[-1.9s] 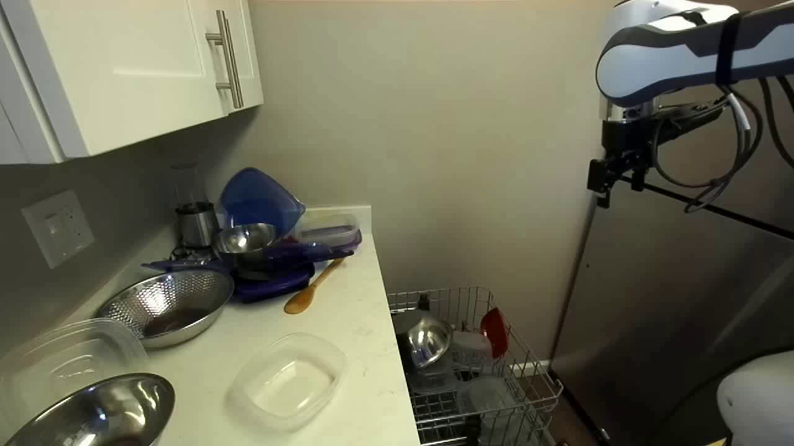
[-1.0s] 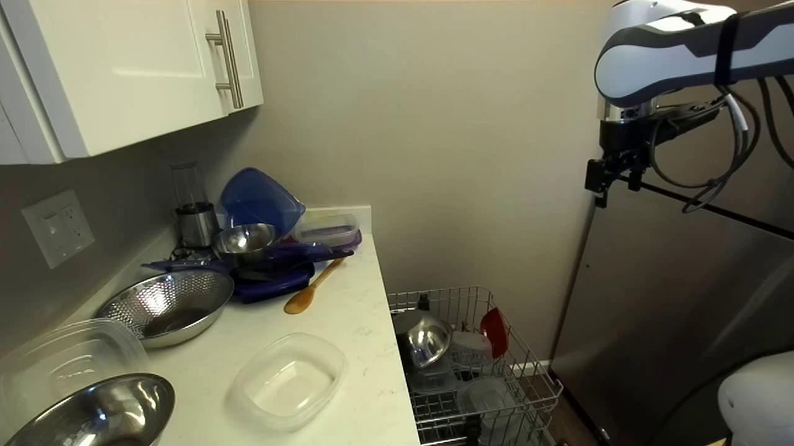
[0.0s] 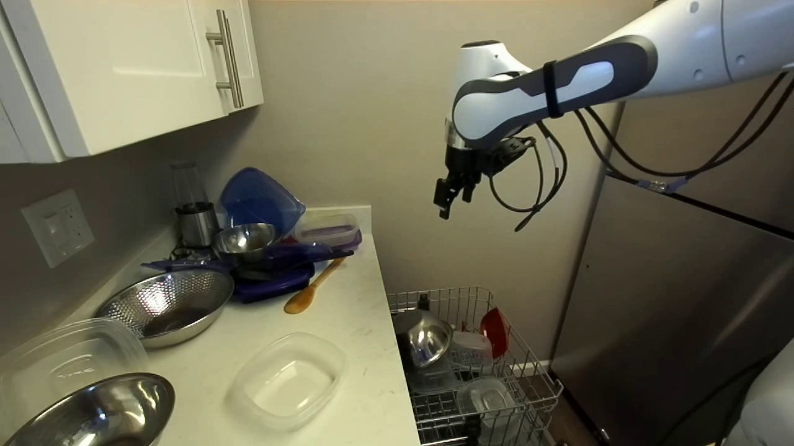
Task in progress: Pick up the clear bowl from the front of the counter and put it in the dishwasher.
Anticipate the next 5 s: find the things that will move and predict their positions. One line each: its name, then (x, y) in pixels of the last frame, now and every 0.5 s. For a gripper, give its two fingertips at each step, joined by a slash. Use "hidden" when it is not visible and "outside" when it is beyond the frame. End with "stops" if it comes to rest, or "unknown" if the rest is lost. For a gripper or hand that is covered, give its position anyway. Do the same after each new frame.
gripper: (465, 202)/(444, 217) (415, 232)/(397, 251) (385, 241)/(371, 261) (383, 240)/(370, 260) (339, 263)/(324, 284) (316, 302)/(302, 325) (325, 319)/(312, 341) (327, 326)/(315, 347) (320, 334)/(308, 351) (336, 327)/(322, 335) (330, 336)/(318, 334)

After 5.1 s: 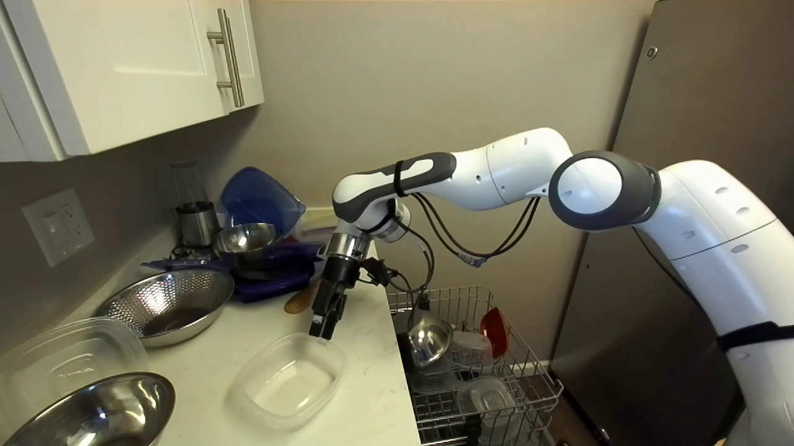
clear plastic bowl: (290, 380) (290, 380) (290, 380) (291, 380) (290, 382) (284, 391) (278, 394) (270, 397) (271, 399) (272, 400) (274, 386)
gripper: (328, 338)/(316, 336) (320, 342)/(309, 338) (326, 344)/(318, 335) (331, 345)/(327, 330) (330, 343)/(327, 328) (324, 352)/(320, 337) (320, 355)/(316, 339) (313, 353)/(310, 338) (315, 356)/(313, 351) (315, 359)/(314, 357) (313, 346)/(313, 345)

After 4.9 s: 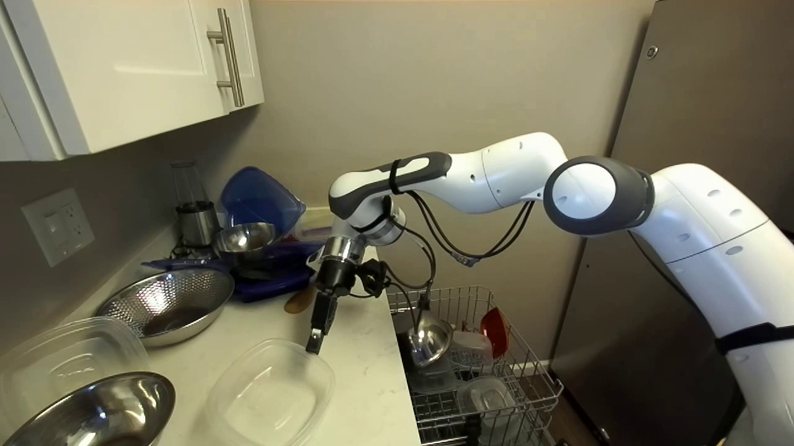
clear plastic bowl: (270, 396) (282, 356) (315, 330) (327, 331) (327, 331) (326, 331) (326, 331) (321, 339) (315, 351) (308, 362) (306, 363)
gripper: (314, 354)/(313, 352) (321, 314)/(320, 312) (341, 281)/(340, 280) (354, 275)/(353, 274) (372, 296)/(367, 294) (393, 302)/(381, 303) (384, 317)/(370, 320) (373, 332)/(361, 334) (361, 329)/(357, 330) stops

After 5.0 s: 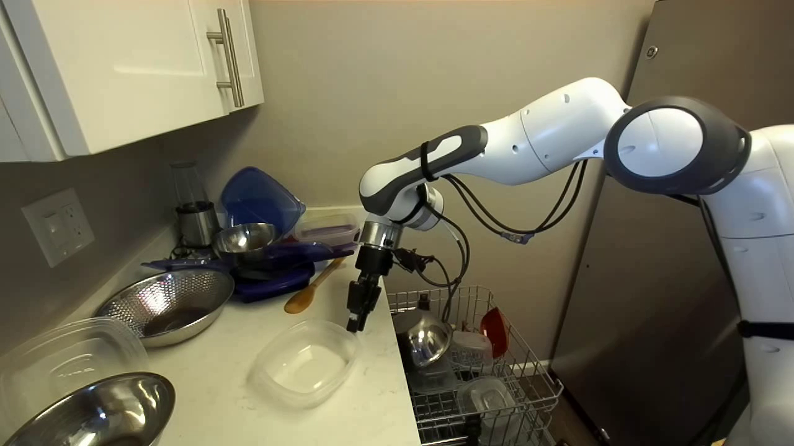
clear plastic bowl: (306, 363) (305, 363) (305, 363) (299, 369) (296, 370) (295, 346) (336, 305) (397, 288) (436, 285) (440, 292) (441, 300)
gripper: (359, 330)/(353, 331) (356, 328)/(343, 330) (346, 329)/(333, 331) (338, 340)/(332, 341) (333, 338)/(331, 339) (323, 320)/(322, 319) (360, 282)/(359, 282) (424, 260)/(423, 261) (459, 248)/(458, 250) (447, 257)/(445, 261) (441, 265)/(440, 271)

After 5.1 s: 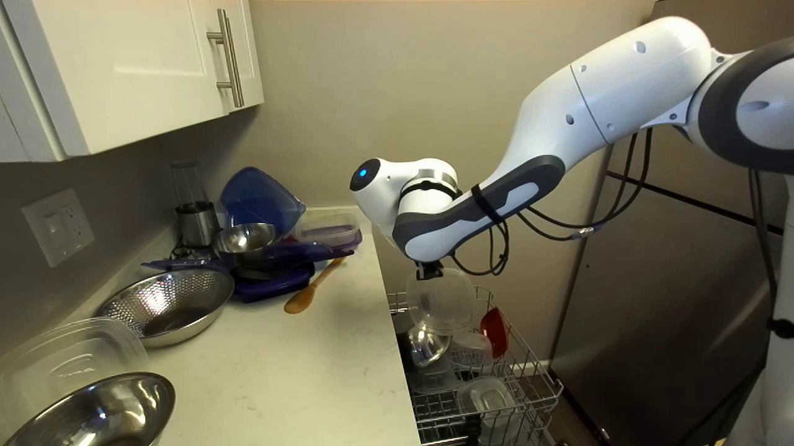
clear plastic bowl: (442, 302) (441, 316) (438, 321) (436, 325) (433, 330) (430, 330) (427, 330) (427, 333) (439, 351) (437, 363) (440, 361)
gripper: (440, 268)/(439, 273) (441, 280)/(440, 285) (434, 301)/(433, 306) (431, 302)/(430, 307) (429, 298)/(429, 303) (422, 289)/(422, 294) (422, 290)/(422, 295) (419, 300)/(420, 305) (431, 317)/(433, 322) (430, 332)/(432, 337) (434, 329)/(436, 334)

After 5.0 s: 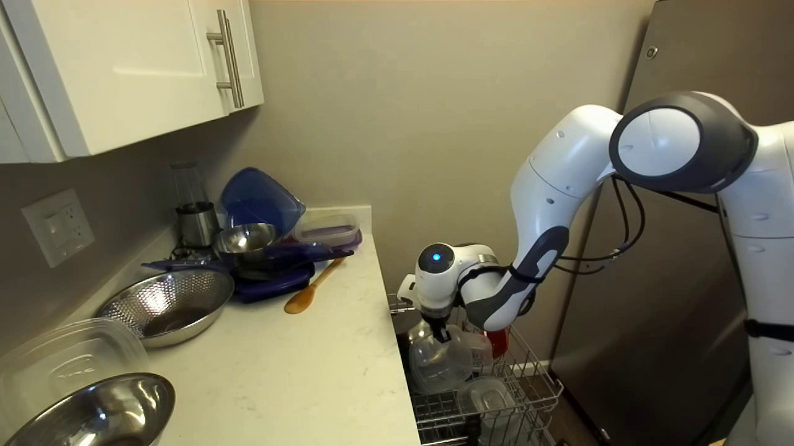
clear plastic bowl: (440, 361) (438, 361) (438, 361) (437, 357) (436, 354) (431, 362) (428, 370) (429, 377) (431, 385) (431, 392) (431, 393)
gripper: (434, 329)/(436, 334) (431, 330)/(434, 334) (432, 329)/(434, 334) (431, 328)/(433, 333) (436, 328)/(437, 333) (431, 335)/(432, 341) (426, 345)/(426, 350) (429, 362)/(430, 368) (432, 374)/(435, 389) (434, 378)/(443, 411) (436, 372)/(448, 407)

